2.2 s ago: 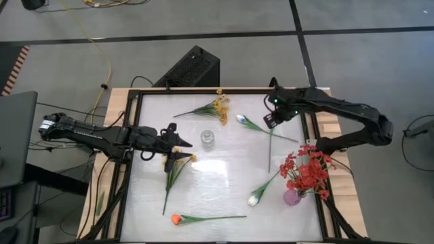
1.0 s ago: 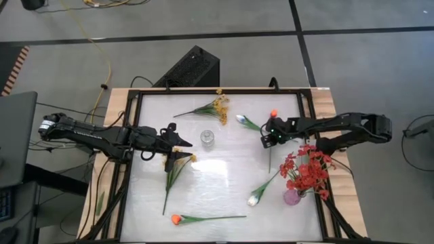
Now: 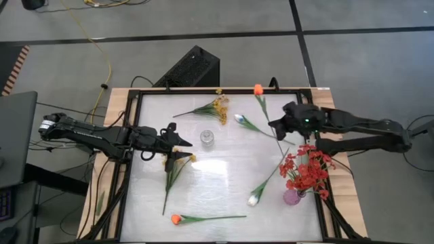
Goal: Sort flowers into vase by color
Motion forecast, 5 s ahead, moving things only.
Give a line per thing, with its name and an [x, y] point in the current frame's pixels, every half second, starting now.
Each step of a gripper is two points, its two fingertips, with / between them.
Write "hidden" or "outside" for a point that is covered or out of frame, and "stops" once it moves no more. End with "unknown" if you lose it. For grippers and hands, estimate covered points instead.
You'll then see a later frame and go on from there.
orange tulip: [270, 122] [287, 108] [357, 106] [325, 163] [321, 196] [319, 196] [317, 197] [320, 199] [323, 203] [319, 205] [315, 202]
robot's left gripper: [193, 146]/[193, 154] [193, 145]/[193, 153] [193, 145]/[193, 152] [194, 144]/[194, 152] [194, 144]/[194, 152] [203, 152]/[202, 160] [210, 160]/[208, 167] [211, 157]/[209, 165] stops
robot's right gripper: [268, 124]/[268, 124] [283, 117]/[283, 117] [326, 126]/[326, 126] [316, 179]/[315, 179] [320, 213]/[320, 212] [309, 222]/[309, 222] [309, 210]/[309, 210] [321, 198]/[321, 197] [322, 207]/[322, 206] [310, 196]/[310, 196] [310, 194]/[310, 194]

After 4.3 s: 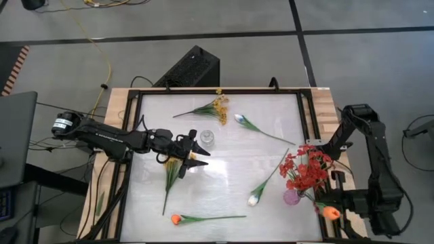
orange tulip: [321, 206] [316, 203] [312, 201] [308, 198] [301, 191] [295, 186] stops
purple vase: [294, 196] [294, 196] [294, 196] [294, 196] [300, 192] stops
robot's left gripper: [211, 156]/[209, 164] [211, 155]/[209, 163] [210, 155]/[209, 163] [210, 155]/[209, 163] [210, 156]/[209, 163] [210, 156]/[208, 164] [215, 158]/[214, 166] [256, 178]/[254, 186] [286, 185]/[283, 197] [292, 186]/[288, 199] [296, 177]/[293, 192]
robot's right gripper: [315, 202]/[315, 202] [310, 192]/[310, 192] [308, 200]/[308, 200] [306, 200]/[306, 199] [298, 189]/[298, 188] stops

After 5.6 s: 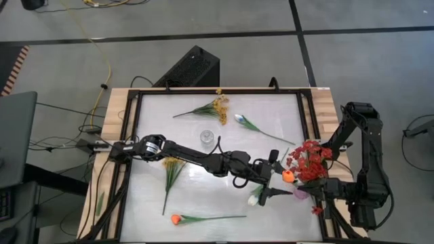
orange tulip: [296, 184] [296, 183] [296, 183] [296, 183] [296, 184] [297, 190] [297, 191] [297, 192] [297, 193] stops
red flower bunch: [309, 167] [310, 168] [314, 168] [324, 171] [323, 173] [324, 174] [326, 175] [326, 178] [328, 183] [333, 199] [325, 213]
purple vase: [302, 190] [302, 190] [303, 191] [304, 193] [304, 193] [304, 195] [306, 196] [307, 198] [306, 200] [309, 203] [314, 208]
robot's left gripper: [297, 178]/[294, 193] [297, 182]/[297, 184] [297, 183]/[297, 184] [297, 184]/[297, 184] [297, 186]/[297, 186] [296, 191]/[296, 191] [295, 193]/[295, 193] [294, 195]/[294, 195] [294, 195]/[294, 195] [294, 195]/[294, 195] [295, 191]/[295, 191]
robot's right gripper: [298, 188]/[298, 187] [298, 190]/[298, 188] [303, 199]/[302, 186] [312, 197]/[309, 182] [303, 137]/[304, 126] [304, 114]/[305, 113] [308, 136]/[308, 136] [313, 159]/[313, 159] [329, 174]/[329, 174] [337, 193]/[337, 193] [323, 201]/[323, 201]

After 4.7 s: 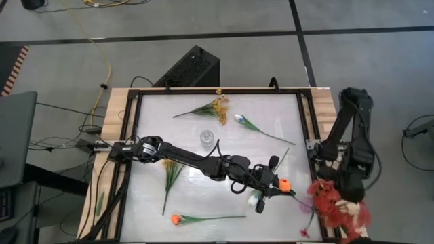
orange tulip: [298, 197] [298, 195] [298, 195] [298, 193] [298, 193] [298, 194] [298, 195] [296, 194] [286, 199] [279, 196] [273, 194]
red flower bunch: [335, 209] [318, 216] [320, 216] [325, 211] [324, 212] [321, 214] [305, 211] [288, 197] [265, 200] [263, 198] [260, 197]
purple vase: [311, 205] [317, 209] [317, 209] [320, 208] [319, 208] [319, 209] [314, 211] [310, 211] [305, 213] [303, 214] [301, 215]
robot's left gripper: [294, 195]/[294, 195] [295, 190]/[295, 190] [295, 189]/[295, 189] [295, 187]/[295, 187] [295, 187]/[295, 187] [295, 188]/[295, 188] [295, 189]/[295, 189] [293, 189]/[293, 189] [276, 192]/[276, 192] [271, 191]/[271, 191] [263, 185]/[263, 185]
robot's right gripper: [334, 201]/[335, 201] [324, 202]/[324, 202] [326, 201]/[326, 201] [337, 187]/[337, 187] [353, 199]/[353, 199] [335, 215]/[335, 215] [321, 212]/[321, 212] [318, 205]/[318, 205] [315, 207]/[315, 207] [298, 214]/[300, 205] [287, 214]/[289, 203]

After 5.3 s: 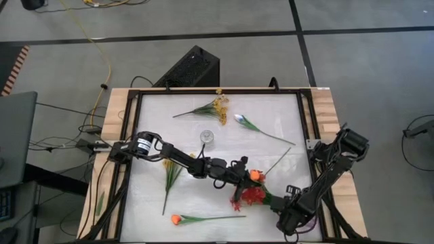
orange tulip: [269, 192] [267, 187] [266, 185] [265, 183] [274, 190] [287, 204] [286, 208] stops
red flower bunch: [259, 196] [261, 190] [263, 189] [263, 190] [272, 196] [285, 206] [284, 210] [283, 207] [281, 207] [280, 209] [279, 210]
purple vase: [300, 216] [297, 208] [292, 209] [289, 209] [291, 212] [296, 217] [293, 218] [293, 217] [291, 216] stops
robot's left gripper: [262, 185]/[262, 185] [262, 185]/[262, 185] [262, 176]/[262, 176] [264, 174]/[264, 174] [261, 173]/[258, 185] [220, 150]/[219, 163] [198, 165]/[198, 176] [211, 201]/[206, 212] [213, 211]/[207, 222] [216, 210]/[210, 222] [217, 213]/[212, 225]
robot's right gripper: [283, 213]/[284, 207] [272, 202]/[274, 196] [261, 190]/[264, 184] [258, 187]/[261, 182] [267, 198]/[269, 192] [273, 208]/[274, 201] [267, 206]/[268, 200] [264, 206]/[267, 196] [260, 208]/[265, 195] [263, 213]/[266, 199] [269, 216]/[271, 202]

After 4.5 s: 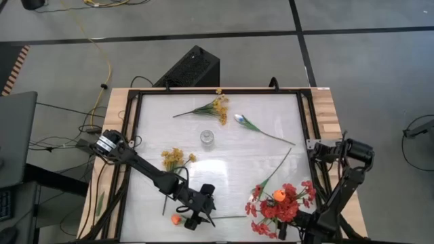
orange tulip: [206, 218] [207, 217] [208, 213] [210, 189] [205, 162] [202, 144] [207, 144] [214, 151] [214, 155] [213, 157] [212, 158]
robot's left gripper: [216, 210]/[210, 222] [217, 213]/[212, 225] [214, 207]/[211, 213] [219, 196]/[219, 196] [211, 160]/[211, 160] [208, 141]/[208, 141] [215, 148]/[215, 148] [222, 152]/[222, 152] [218, 154]/[218, 154] [215, 156]/[215, 156] [214, 160]/[214, 160]
robot's right gripper: [263, 213]/[266, 199] [269, 216]/[271, 202] [281, 226]/[284, 213] [285, 240]/[287, 228] [293, 229]/[296, 216] [297, 169]/[305, 160] [280, 146]/[285, 137] [255, 152]/[256, 143] [235, 165]/[235, 155] [226, 171]/[226, 162] [227, 169]/[226, 168]

